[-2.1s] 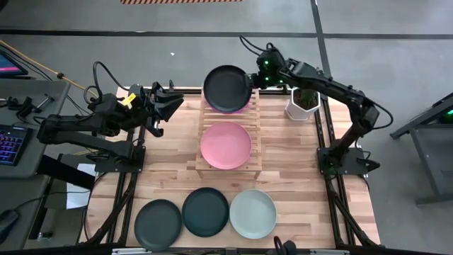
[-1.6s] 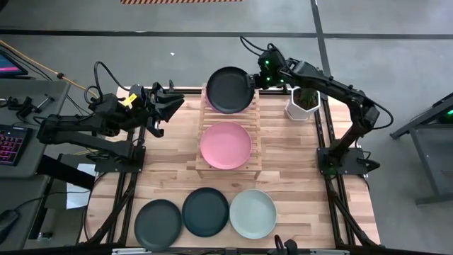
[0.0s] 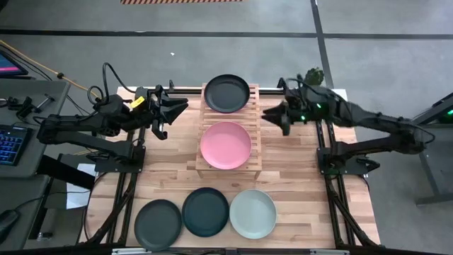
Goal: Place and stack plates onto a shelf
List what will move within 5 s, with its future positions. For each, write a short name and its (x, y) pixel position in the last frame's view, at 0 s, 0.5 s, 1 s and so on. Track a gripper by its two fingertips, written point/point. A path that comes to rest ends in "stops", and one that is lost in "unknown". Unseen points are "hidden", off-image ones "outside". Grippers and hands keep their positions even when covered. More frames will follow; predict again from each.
dark gray plate: (158, 225) (158, 225) (158, 225) (158, 225) (158, 225) (158, 225) (158, 225) (158, 225) (157, 224) (156, 220) (173, 214)
robot's left gripper: (187, 100)/(188, 103) (187, 99)/(187, 103) (187, 99)/(187, 103) (186, 108)/(186, 113) (168, 179)/(167, 186) (165, 192)/(163, 200) (169, 196)/(166, 204) (168, 200)/(166, 207) (166, 201)/(165, 203) (162, 196)/(162, 196) (158, 200)/(158, 200)

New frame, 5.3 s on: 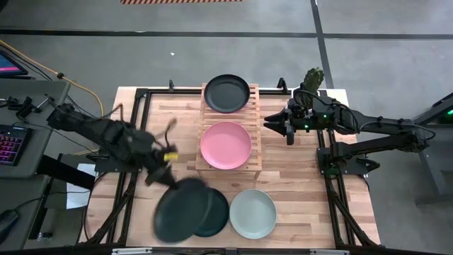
dark gray plate: (181, 210) (225, 146) (227, 140) (227, 140) (227, 142) stops
robot's left gripper: (178, 188)/(178, 188) (208, 131)/(208, 131) (207, 127)/(207, 127) (207, 127)/(207, 127) (208, 124)/(210, 126) (201, 108)/(205, 112) (204, 114)/(205, 119) (202, 113)/(202, 118) stops
robot's right gripper: (264, 124)/(264, 120) (264, 124)/(264, 120) (264, 124)/(264, 120) (264, 125)/(265, 120) (264, 124)/(265, 120) (264, 118)/(264, 114) (257, 116)/(257, 112) (255, 117)/(255, 113) (255, 117)/(255, 113) (271, 176)/(270, 173) (284, 200)/(287, 198)

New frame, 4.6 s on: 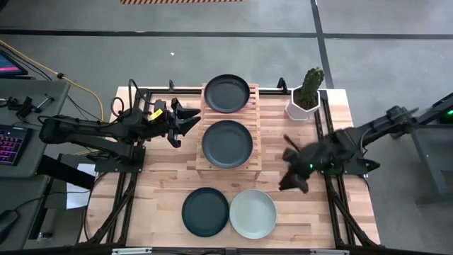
pale mint plate: (253, 214) (253, 214) (253, 214) (253, 214) (252, 215) (257, 216) (264, 217) (258, 206) (256, 201) (239, 116) (226, 86)
robot's left gripper: (200, 111)/(200, 117) (200, 111)/(200, 117) (200, 111)/(200, 117) (200, 111)/(200, 117) (200, 111)/(200, 117) (200, 111)/(200, 117) (200, 111)/(200, 117) (200, 111)/(200, 117) (200, 110)/(200, 116) (194, 105)/(193, 110) (194, 105)/(192, 110)
robot's right gripper: (279, 188)/(279, 184) (278, 200)/(281, 200) (273, 205)/(277, 204) (269, 207)/(273, 206) (271, 205)/(272, 205) (271, 209)/(271, 209) (270, 197)/(270, 197) (267, 181)/(267, 181) (264, 175)/(264, 175) (257, 88)/(257, 88) (246, 80)/(246, 80)

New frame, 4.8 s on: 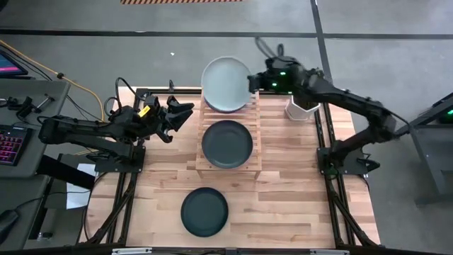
pale mint plate: (226, 84) (226, 88) (225, 93) (226, 96) (223, 98) stops
robot's left gripper: (194, 105)/(192, 110) (193, 104)/(192, 110) (193, 105)/(192, 110) (193, 105)/(192, 110) (194, 105)/(192, 110) (195, 105)/(195, 110) (195, 105)/(195, 111) (196, 105)/(196, 111) (199, 150)/(195, 154) (180, 196)/(180, 201) (182, 197)/(186, 200)
robot's right gripper: (249, 77)/(249, 77) (243, 83)/(243, 83) (245, 88)/(245, 88) (244, 88)/(246, 88) (249, 93)/(254, 91) (272, 109)/(276, 106) (272, 113)/(272, 108) stops

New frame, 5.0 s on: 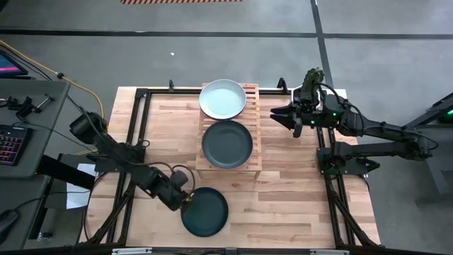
dark teal plate: (205, 212) (205, 212) (203, 215) (200, 210) (203, 185) (218, 157) (227, 140) stops
robot's left gripper: (182, 197)/(186, 200) (186, 194)/(190, 197) (185, 199)/(189, 201) (179, 207)/(179, 207) (193, 151)/(193, 151) (203, 135)/(203, 135) (206, 131)/(206, 131) stops

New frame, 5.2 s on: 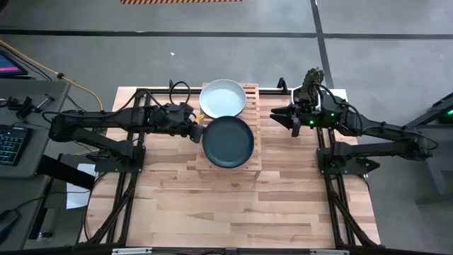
robot's left gripper: (205, 129)/(206, 129) (196, 108)/(198, 110) (196, 108)/(196, 113) (185, 105)/(185, 110) (184, 111)/(184, 111) (185, 123)/(185, 123) (174, 122)/(174, 122) (173, 128)/(173, 128) (177, 137)/(177, 137) (183, 148)/(183, 148) (183, 147)/(183, 147)

